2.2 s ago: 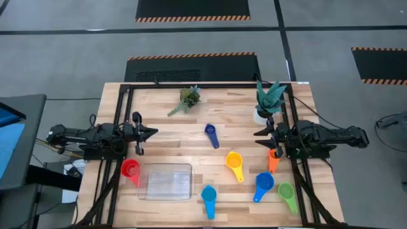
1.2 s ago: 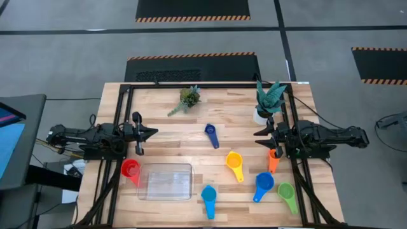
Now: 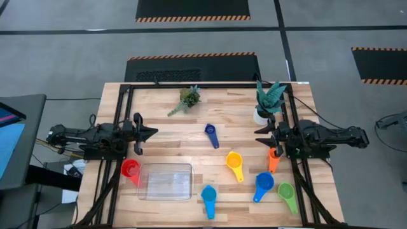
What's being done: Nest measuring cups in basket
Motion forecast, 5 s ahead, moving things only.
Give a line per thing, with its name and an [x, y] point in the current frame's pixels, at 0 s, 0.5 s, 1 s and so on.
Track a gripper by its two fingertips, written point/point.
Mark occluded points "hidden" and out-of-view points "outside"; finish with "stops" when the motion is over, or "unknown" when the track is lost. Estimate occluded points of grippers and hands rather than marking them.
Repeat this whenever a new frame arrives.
robot's left gripper: [158, 131]/[158, 131] [158, 130]/[158, 130] [158, 132]/[158, 132] [145, 130]/[145, 130] [149, 139]/[149, 139] [129, 153]/[129, 153] [131, 161]/[131, 161] [127, 173]/[127, 173] [129, 171]/[129, 171] stops
robot's right gripper: [256, 139]/[254, 132] [255, 130]/[255, 123] [256, 121]/[258, 115] [266, 138]/[263, 130] [256, 138]/[255, 132] [255, 138]/[254, 133] [253, 140]/[252, 135] [251, 142]/[250, 137] stops

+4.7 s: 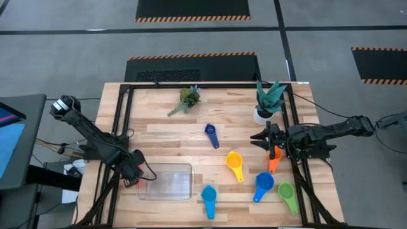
red measuring cup: [131, 172] [131, 172] [132, 167] [135, 160] [139, 156] stops
clear plastic basket: [165, 182] [165, 182] [165, 182] [165, 182] [172, 176] [172, 176] [173, 177] [174, 183] [173, 185] stops
robot's left gripper: [130, 170]/[130, 170] [129, 167]/[129, 167] [137, 158]/[137, 158] [140, 150]/[140, 150] [148, 143]/[148, 143] [170, 140]/[170, 140] [170, 157]/[170, 157] [174, 157]/[174, 157] [180, 162]/[180, 162] [180, 167]/[180, 167] [164, 152]/[164, 152]

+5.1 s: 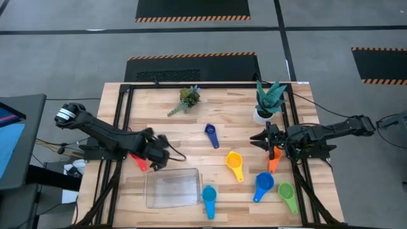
red measuring cup: [139, 156] [139, 156] [150, 155] [167, 153] [173, 152] [177, 152] [181, 153] [185, 153] stops
robot's left gripper: [160, 148]/[160, 148] [139, 152]/[139, 152] [151, 151]/[151, 151] [175, 149]/[175, 149] [163, 139]/[163, 139] [160, 143]/[160, 143] [168, 155]/[168, 155] [176, 157]/[176, 157] [156, 140]/[156, 140] [152, 140]/[152, 140] [159, 145]/[159, 145]
robot's right gripper: [250, 143]/[250, 138] [249, 144]/[249, 140] [248, 143]/[248, 139] [248, 143]/[248, 139] [248, 143]/[248, 139] [248, 143]/[248, 139] [248, 143]/[248, 139] [248, 144]/[249, 139] [248, 143]/[248, 139] [255, 129]/[255, 123] [240, 123]/[241, 117]

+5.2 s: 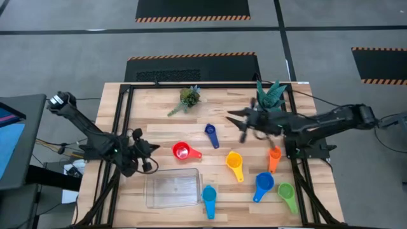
red measuring cup: [186, 151] [186, 151] [186, 151] [186, 151] [186, 151] [187, 151] [189, 151] [191, 151] [194, 152] stops
robot's right gripper: [225, 117]/[227, 111] [197, 129]/[196, 124] [183, 137]/[183, 132] [182, 147]/[181, 142] [181, 148]/[181, 143] [182, 147]/[182, 143] [186, 152]/[186, 148] [187, 154]/[187, 150] [192, 153]/[192, 149] [189, 147]/[189, 142] [194, 133]/[195, 128]

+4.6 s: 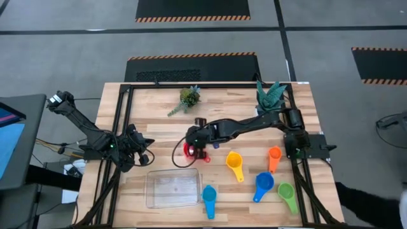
robot's right gripper: [191, 141]/[191, 136] [195, 133]/[196, 128] [195, 140]/[196, 135] [195, 136]/[196, 132] [195, 138]/[196, 133] [193, 144]/[194, 139] [187, 151]/[187, 146] [194, 152]/[194, 147] [232, 143]/[233, 138] [262, 139]/[264, 134] [263, 173]/[264, 168]

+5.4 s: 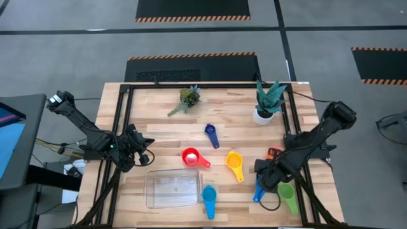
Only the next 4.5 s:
large blue measuring cup: [264, 186] [264, 186] [264, 186] [264, 186] [264, 185] [261, 182] [254, 175] [234, 160] [214, 146] [201, 146]
robot's right gripper: [266, 175]/[266, 169] [259, 172]/[260, 167] [259, 173]/[260, 164] [263, 178]/[264, 168] [262, 173]/[262, 165] [261, 173]/[261, 167] [257, 160]/[257, 159] [237, 132]/[237, 132] [206, 135]/[206, 135] [197, 146]/[197, 146]

